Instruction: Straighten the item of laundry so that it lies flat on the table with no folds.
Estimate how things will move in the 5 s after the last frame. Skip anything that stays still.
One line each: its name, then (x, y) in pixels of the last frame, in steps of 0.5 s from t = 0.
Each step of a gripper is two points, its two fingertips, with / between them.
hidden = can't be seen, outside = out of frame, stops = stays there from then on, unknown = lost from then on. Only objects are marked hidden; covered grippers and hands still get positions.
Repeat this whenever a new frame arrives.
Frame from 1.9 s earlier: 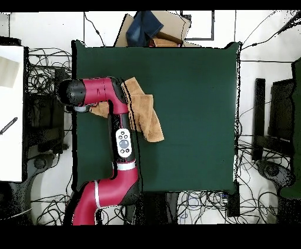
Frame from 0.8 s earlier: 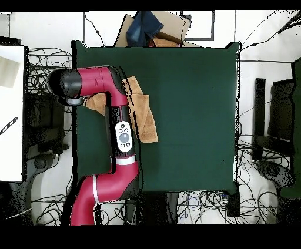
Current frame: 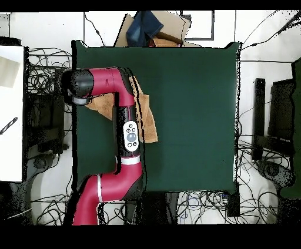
gripper: (81, 93)/(81, 93) (85, 89)/(85, 89) (86, 90)/(86, 90) (87, 89)/(87, 89) (85, 88)/(85, 88) (86, 87)/(86, 87) (91, 85)/(91, 85) (94, 85)/(94, 85) (95, 86)/(95, 86) (95, 84)/(95, 84) (97, 82)/(97, 82)

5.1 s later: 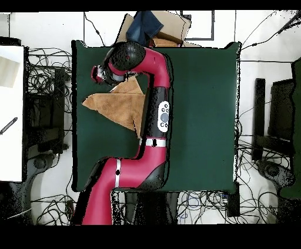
gripper: (97, 82)/(97, 82) (100, 87)/(100, 87) (107, 102)/(107, 102) (110, 98)/(110, 98) (111, 92)/(111, 92) (111, 91)/(111, 91) (116, 92)/(116, 92) (122, 93)/(122, 93) (119, 94)/(119, 94) (103, 79)/(103, 79) (100, 81)/(100, 81)

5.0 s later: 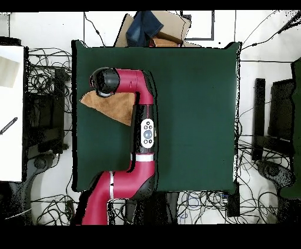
gripper: (100, 81)/(100, 81) (103, 89)/(103, 89) (105, 84)/(105, 84) (104, 82)/(104, 82) (106, 84)/(106, 84) (111, 88)/(111, 88) (113, 92)/(113, 92) (114, 94)/(114, 94) (117, 92)/(117, 92) (126, 91)/(126, 91) (130, 91)/(130, 91)

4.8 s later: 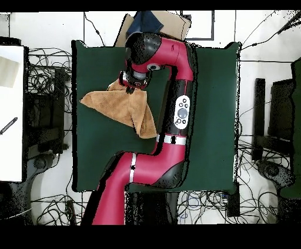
gripper: (130, 91)/(130, 91) (133, 91)/(133, 91) (135, 91)/(135, 91) (134, 90)/(134, 90) (141, 91)/(141, 91) (153, 98)/(153, 98) (161, 101)/(161, 101) (148, 105)/(148, 105) (139, 108)/(139, 108) (138, 108)/(138, 108) (139, 114)/(139, 114)

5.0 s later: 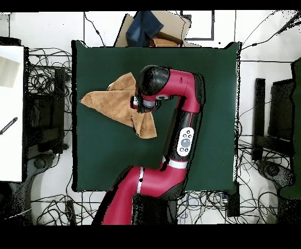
gripper: (139, 111)/(139, 111) (138, 122)/(138, 122) (126, 122)/(126, 122) (115, 120)/(115, 120) (123, 109)/(123, 109) (125, 103)/(125, 103) (119, 103)/(119, 103) (124, 106)/(124, 106) (126, 106)/(126, 106) (128, 106)/(128, 106) (129, 109)/(129, 109)

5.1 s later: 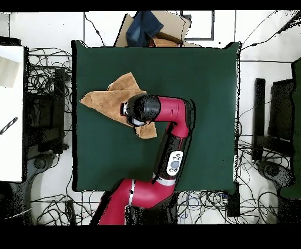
gripper: (129, 110)/(129, 110) (129, 110)/(129, 110) (128, 110)/(128, 110) (128, 109)/(128, 109) (129, 109)/(129, 109) (129, 111)/(129, 111) (127, 114)/(127, 114) (128, 114)/(128, 114) (132, 110)/(132, 110) (137, 103)/(137, 103) (135, 102)/(135, 102)

